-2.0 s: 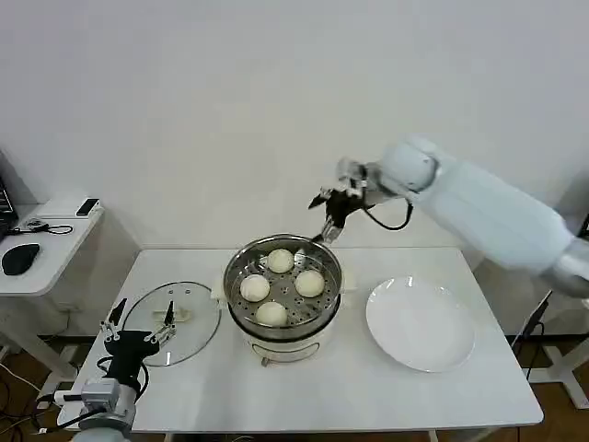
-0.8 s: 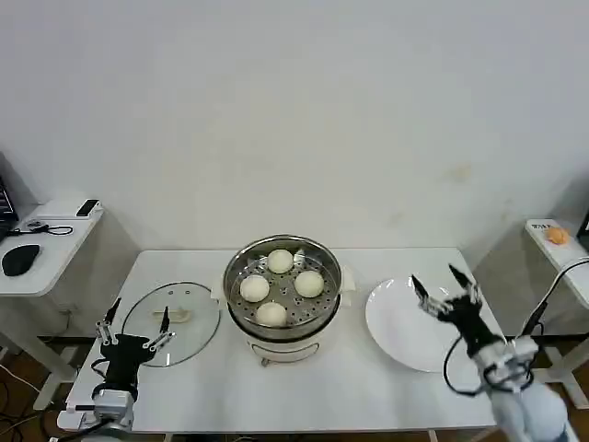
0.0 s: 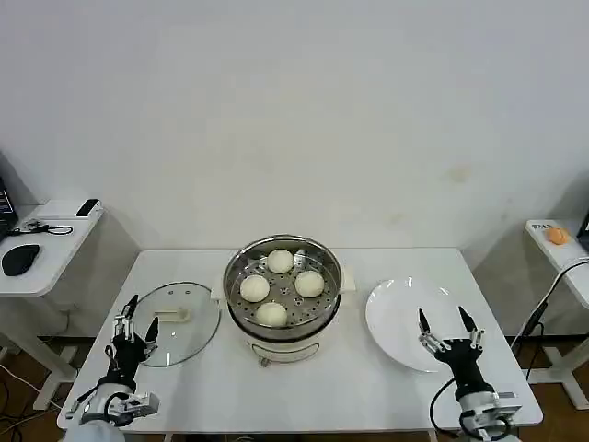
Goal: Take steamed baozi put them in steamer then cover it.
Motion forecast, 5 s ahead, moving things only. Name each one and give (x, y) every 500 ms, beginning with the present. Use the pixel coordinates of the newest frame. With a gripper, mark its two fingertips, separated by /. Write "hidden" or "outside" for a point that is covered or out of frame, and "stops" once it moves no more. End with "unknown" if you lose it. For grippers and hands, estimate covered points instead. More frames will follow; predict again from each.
glass lid with cream handle: (171, 323) (171, 323) (171, 323) (171, 323) (171, 323) (171, 323) (171, 323) (152, 309) (133, 294) (114, 280) (139, 263)
robot's left gripper: (142, 297)/(162, 316) (157, 302)/(166, 323) (163, 298)/(171, 319) (169, 294)/(176, 315) (170, 290)/(177, 310) (168, 286)/(175, 305) (173, 298)/(173, 298) (171, 302)/(171, 302) (149, 291)/(149, 291) (122, 256)/(122, 256) (135, 232)/(135, 232)
robot's right gripper: (425, 305)/(459, 303) (424, 307)/(460, 305) (420, 310)/(456, 309) (424, 314)/(459, 314) (424, 318)/(460, 318) (422, 320)/(457, 320) (423, 322)/(458, 322) (423, 319)/(458, 319) (422, 310)/(456, 310) (423, 303)/(455, 304) (433, 300)/(466, 301)

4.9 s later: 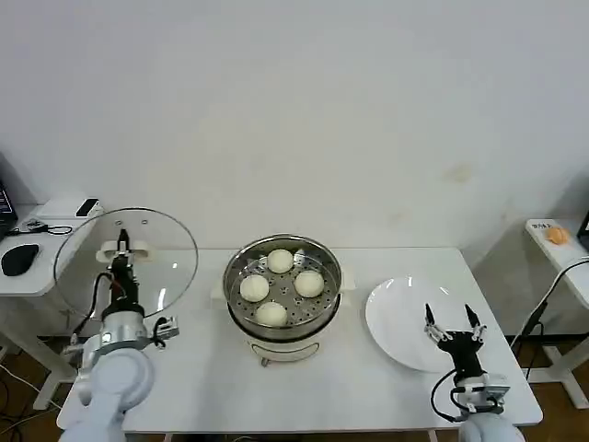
glass lid with cream handle: (126, 263) (190, 261) (246, 264) (268, 270) (276, 274) (279, 278) (282, 280) stops
robot's left gripper: (127, 235)/(127, 235) (186, 229)/(186, 229) (246, 232)/(246, 232) (280, 240)/(280, 240) (280, 242)/(280, 242) (283, 245)/(283, 245) (287, 247)/(287, 247) (287, 249)/(287, 249) (286, 235)/(289, 260) (284, 237)/(290, 261) (280, 239)/(287, 265)
robot's right gripper: (431, 301)/(464, 301) (442, 299)/(476, 300) (443, 295)/(477, 296) (440, 294)/(474, 295) (435, 294)/(468, 295) (431, 294)/(464, 294) (430, 295)/(463, 295) (429, 297)/(461, 297) (427, 299)/(459, 299) stops

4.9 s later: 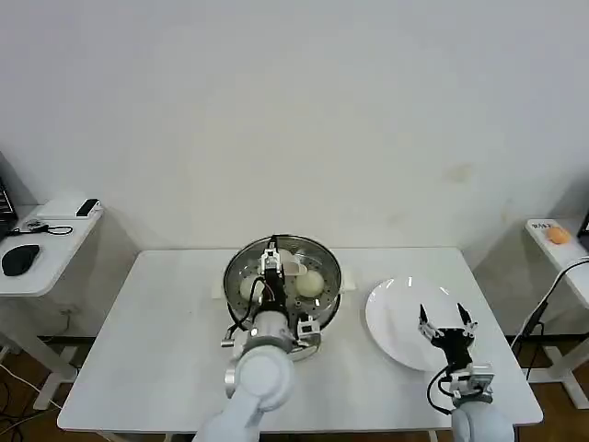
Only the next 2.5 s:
robot's left gripper: (281, 239)/(287, 264) (270, 242)/(279, 268) (218, 242)/(240, 268) (170, 280)/(203, 295) (152, 321)/(185, 329) (151, 345)/(186, 350)
robot's right gripper: (425, 301)/(457, 300) (423, 303)/(455, 302) (414, 304)/(445, 303) (397, 311)/(428, 308) (392, 320)/(423, 317) (392, 327)/(423, 323)

